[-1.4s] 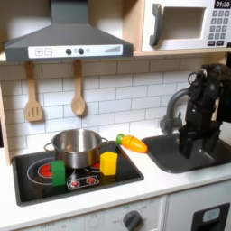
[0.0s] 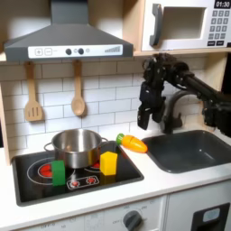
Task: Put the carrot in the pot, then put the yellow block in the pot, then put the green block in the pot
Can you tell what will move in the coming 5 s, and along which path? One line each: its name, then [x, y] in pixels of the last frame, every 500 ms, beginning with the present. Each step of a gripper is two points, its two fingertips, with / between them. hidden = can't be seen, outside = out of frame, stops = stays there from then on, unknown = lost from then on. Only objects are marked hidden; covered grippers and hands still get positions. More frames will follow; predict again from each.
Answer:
orange toy carrot: [132, 143] [132, 143] [132, 143] [132, 143] [132, 143] [132, 144] [133, 137] [135, 123] [123, 114] [109, 115] [95, 117]
gripper: [142, 127]/[153, 120] [134, 135]/[145, 129] [129, 139]/[140, 133] [128, 143]/[139, 136] [127, 146]/[137, 140] [127, 152]/[136, 146] [130, 145]/[137, 140] [132, 130]/[140, 125] [121, 123]/[128, 118] [108, 124]/[115, 118] [93, 126]/[100, 119]

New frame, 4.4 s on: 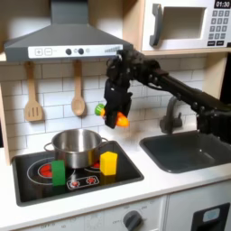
orange toy carrot: [112, 116] [97, 116] [84, 123] [81, 132] [79, 143] [77, 148] [69, 150] [71, 149] [75, 148] stops
gripper: [110, 124]/[118, 118] [96, 125]/[103, 118] [83, 131]/[90, 125] [78, 135]/[85, 128] [77, 136]/[88, 127] [86, 132]/[97, 124] [102, 138]/[114, 129] [108, 152]/[120, 142] [109, 158]/[121, 149] [106, 165]/[118, 156] [106, 167]/[118, 158]

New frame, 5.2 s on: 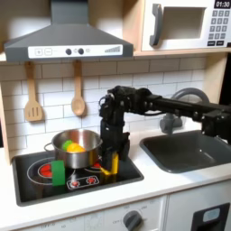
yellow block: [110, 163] [112, 162] [113, 162] [113, 162] [117, 150] [119, 138] [106, 138] [94, 137] [90, 134] [87, 131] [86, 144]
gripper: [107, 168]/[119, 159] [107, 168]/[119, 160] [105, 169]/[116, 161] [107, 170]/[115, 164] [115, 160]/[124, 155] [108, 144]/[118, 138] [94, 145]/[103, 138] [87, 143]/[96, 137] [83, 135]/[92, 129] [79, 138]/[88, 131] [78, 140]/[90, 132]

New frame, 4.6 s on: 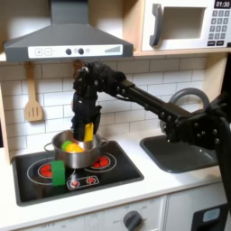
yellow block: [86, 131] [86, 147] [86, 150] stops
gripper: [78, 138]/[88, 131] [78, 140]/[91, 132] [87, 134]/[100, 126] [80, 144]/[96, 136] [71, 151]/[89, 143] [61, 159]/[80, 151] [54, 169]/[74, 162] [51, 173]/[71, 166] [48, 172]/[68, 166] [49, 170]/[70, 164] [49, 172]/[70, 166]

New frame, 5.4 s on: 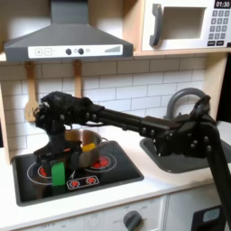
green block: [58, 173] [59, 173] [60, 173] [61, 173] [63, 173] [68, 162] [78, 144] [82, 133] [82, 133] [82, 135] [84, 134]
gripper: [50, 172]/[70, 166] [50, 176]/[70, 169] [50, 178]/[70, 170] [56, 174]/[68, 170] [56, 174]/[67, 170] [60, 160]/[71, 157] [69, 145]/[80, 143] [75, 132]/[85, 130] [73, 132]/[83, 129] [75, 135]/[84, 133] [75, 135]/[86, 132]

